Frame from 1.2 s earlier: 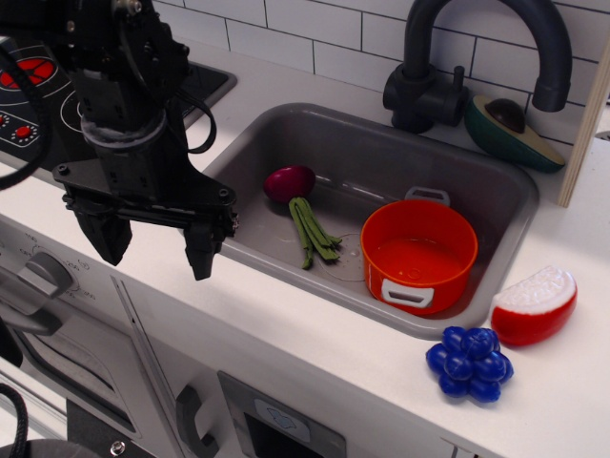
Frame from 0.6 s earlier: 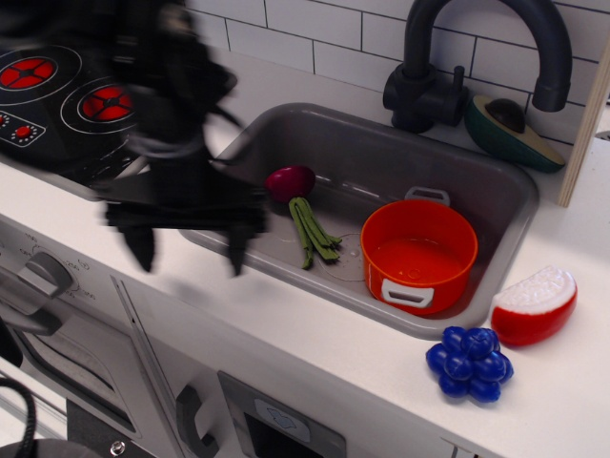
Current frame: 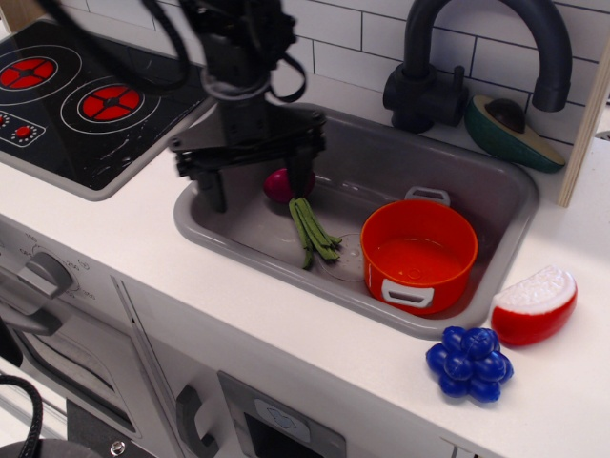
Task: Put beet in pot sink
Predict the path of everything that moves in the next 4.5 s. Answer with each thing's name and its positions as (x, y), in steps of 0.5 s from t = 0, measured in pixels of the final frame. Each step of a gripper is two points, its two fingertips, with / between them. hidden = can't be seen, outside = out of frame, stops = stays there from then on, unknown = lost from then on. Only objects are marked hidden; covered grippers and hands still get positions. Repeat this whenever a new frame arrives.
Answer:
purple toy beet with green stems: (300, 211) (300, 211) (300, 211) (300, 211) (295, 211) (276, 185) (261, 168) (343, 200) (407, 231) (427, 254)
black robot gripper: (219, 211)/(300, 196) (249, 210)/(318, 188) (265, 223)/(321, 204) (280, 236)/(324, 219) (293, 242)/(317, 232) (274, 210)/(296, 200) (260, 194)/(284, 188) (342, 222)/(367, 216) (406, 252)/(435, 245) (407, 265)/(466, 255)

